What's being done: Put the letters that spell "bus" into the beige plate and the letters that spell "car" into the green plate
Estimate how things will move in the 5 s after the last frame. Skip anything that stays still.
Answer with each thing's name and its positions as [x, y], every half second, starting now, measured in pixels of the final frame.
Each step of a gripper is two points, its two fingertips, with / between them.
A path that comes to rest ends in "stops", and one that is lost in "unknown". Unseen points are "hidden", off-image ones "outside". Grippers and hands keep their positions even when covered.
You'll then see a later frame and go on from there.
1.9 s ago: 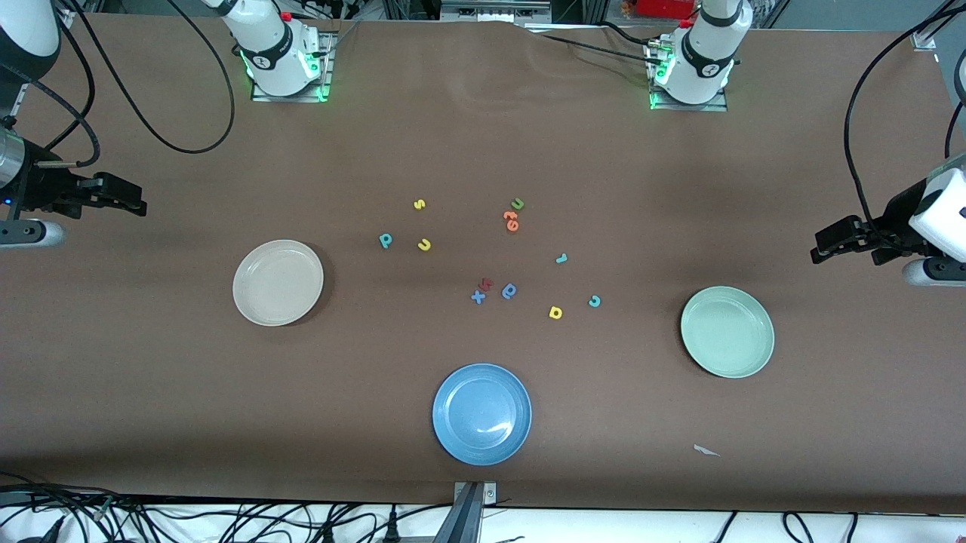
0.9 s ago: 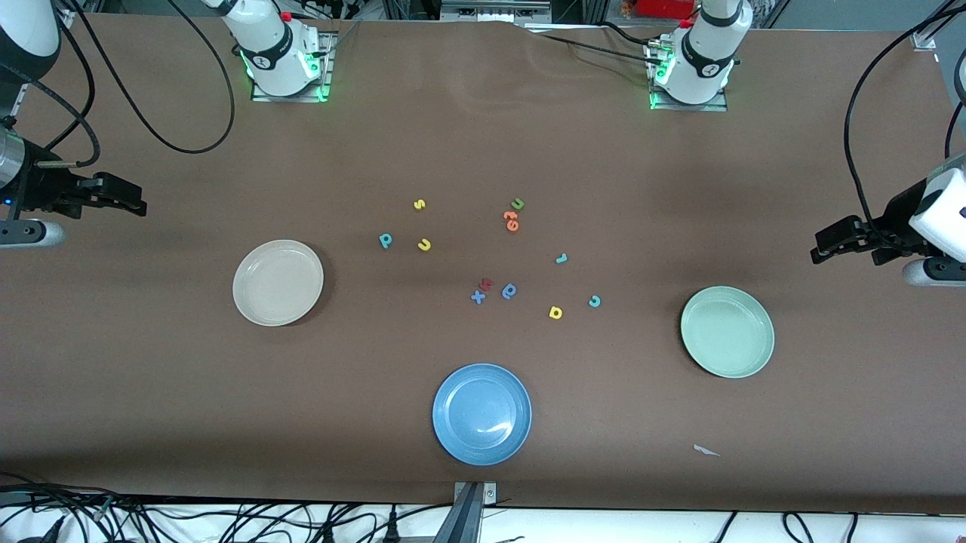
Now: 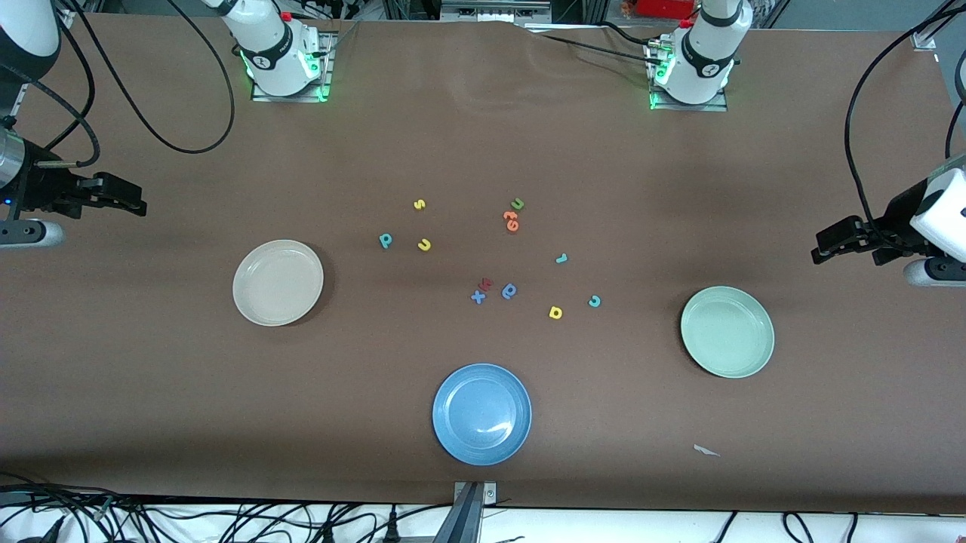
robot's left gripper: [816, 257]/[873, 259] [816, 257]/[872, 259] [761, 281]/[811, 285] [643, 302]/[688, 310] [584, 313]/[624, 313] [576, 304]/[614, 306] [580, 301]/[608, 302] [585, 303]/[604, 303] [587, 302]/[598, 302] [651, 312]/[663, 315] [728, 321]/[745, 329]
robot's right gripper: [83, 212]/[142, 210] [83, 212]/[142, 210] [84, 211]/[143, 209] [83, 211]/[142, 209] [74, 210]/[132, 210] [91, 215]/[148, 214] [144, 242]/[198, 238] [226, 264]/[274, 256] [302, 254]/[346, 250] [336, 240]/[376, 238] [351, 244]/[390, 240]

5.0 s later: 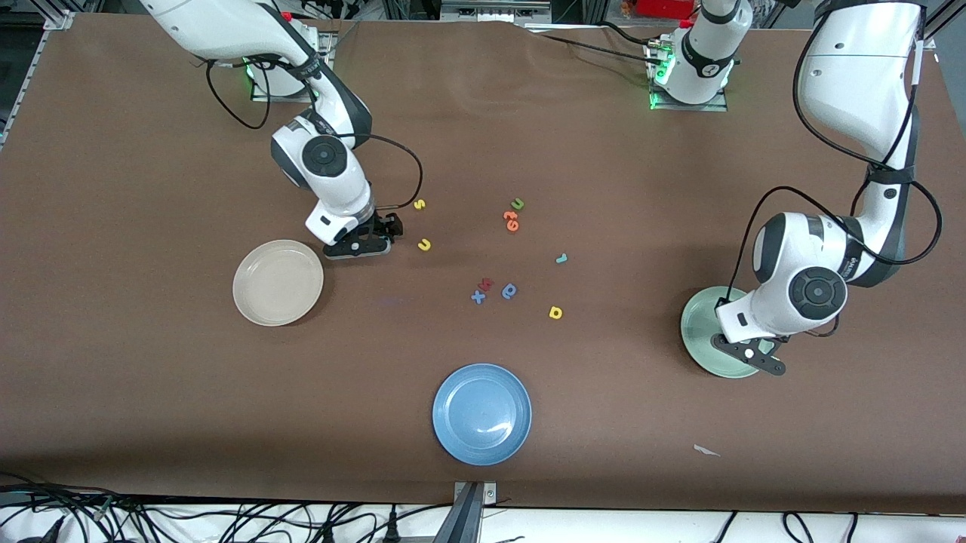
yellow letter a: [555, 312] [555, 312] hidden hidden hidden hidden hidden hidden hidden hidden [727, 338]
robot's left gripper: [728, 322]/[746, 330] [652, 322]/[694, 330] [563, 317]/[602, 311] [543, 316]/[578, 307] [544, 318]/[567, 312] [545, 315]/[559, 311] [558, 317]/[571, 314] [640, 331]/[654, 332] [723, 332]/[738, 340] [642, 323]/[682, 332] [575, 304]/[615, 307]
robot's right gripper: [352, 244]/[390, 240] [358, 246]/[395, 243] [362, 244]/[399, 241] [370, 245]/[397, 243] [374, 246]/[393, 244] [377, 246]/[389, 245] [369, 248]/[380, 247] [307, 263]/[319, 261] [267, 270]/[285, 265] [259, 270]/[299, 259] [320, 250]/[360, 243]

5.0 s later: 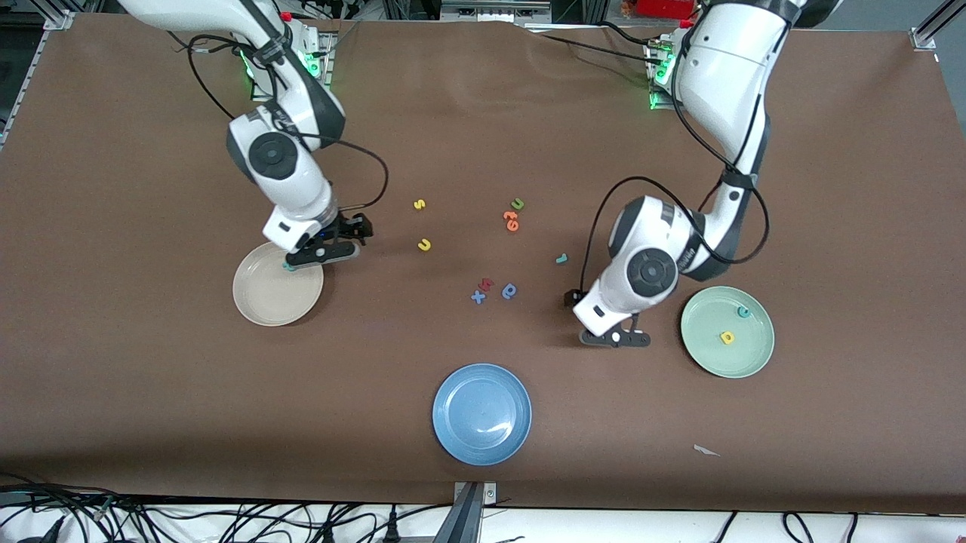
teal letter r: [562, 258] hidden hidden hidden hidden hidden hidden hidden hidden [732, 324] [732, 324]
robot's left gripper: [574, 303]/[614, 306] [547, 267]/[585, 266] [547, 260]/[578, 258] [548, 258]/[574, 256] [553, 258]/[569, 256] [556, 257]/[566, 257] [563, 261]/[570, 260] [605, 275]/[613, 275] [718, 303]/[727, 304] [731, 333]/[761, 336] [766, 340]/[817, 342]
robot's right gripper: [321, 250]/[362, 242] [380, 238]/[419, 234] [395, 243]/[433, 241] [402, 241]/[439, 239] [406, 243]/[441, 241] [409, 245]/[440, 243] [415, 247]/[436, 245] [421, 247]/[433, 246] [410, 253]/[423, 252] [350, 261]/[363, 260] [288, 265]/[302, 262]

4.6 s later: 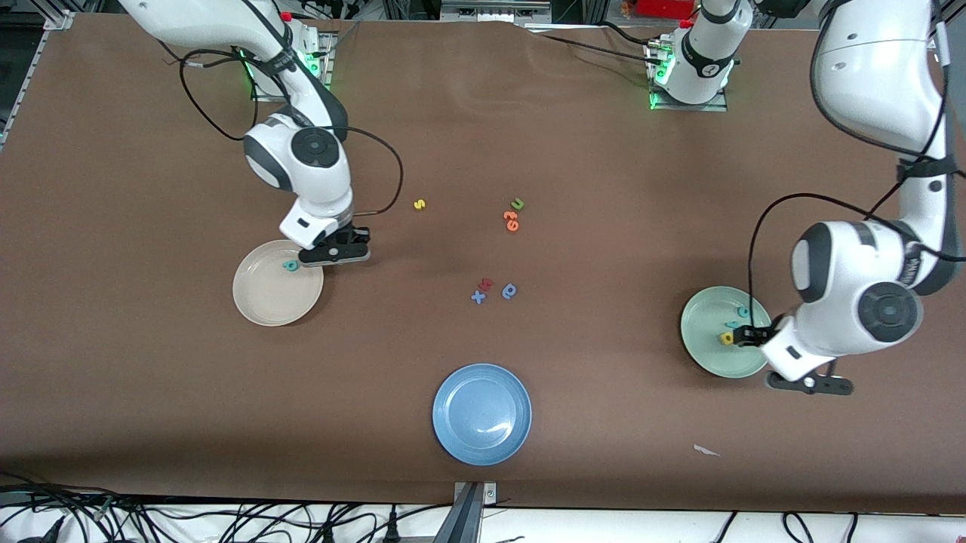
robot's left gripper: [742, 342]/[781, 345] [780, 338]/[832, 339] [850, 279]/[913, 279] [838, 259]/[900, 261] [838, 261]/[900, 263] [838, 261]/[900, 263] [834, 261]/[896, 263] stops
robot's right gripper: [331, 261]/[345, 259] [284, 265]/[298, 263] [279, 263]/[309, 258] [317, 247]/[346, 245] [390, 211]/[423, 212] [411, 194]/[445, 191] [409, 192]/[442, 185] [400, 198]/[432, 189] [402, 202]/[433, 194] [404, 206]/[433, 198] [408, 206]/[432, 200]

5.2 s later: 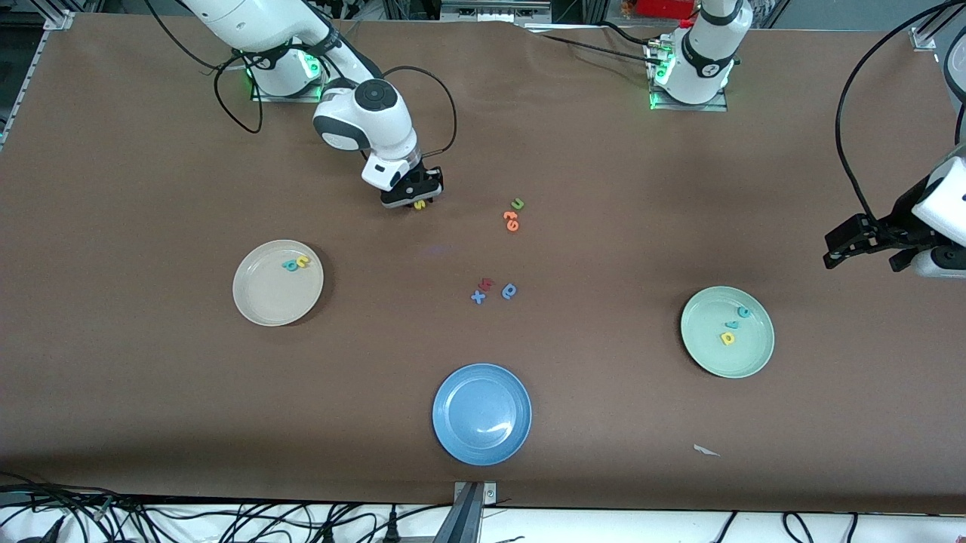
yellow letter s: [420, 204] [419, 205] [418, 207] [402, 220] [357, 239] [286, 263] [284, 276] [290, 287] stops
robot's right gripper: [410, 206]/[431, 201] [415, 206]/[427, 203] [412, 209]/[425, 206] [394, 222]/[404, 220] [357, 238]/[368, 236] [275, 265]/[286, 261] [269, 274]/[285, 268] [254, 279]/[296, 265] [244, 268]/[289, 259] [216, 256]/[265, 246] [133, 234]/[185, 224]

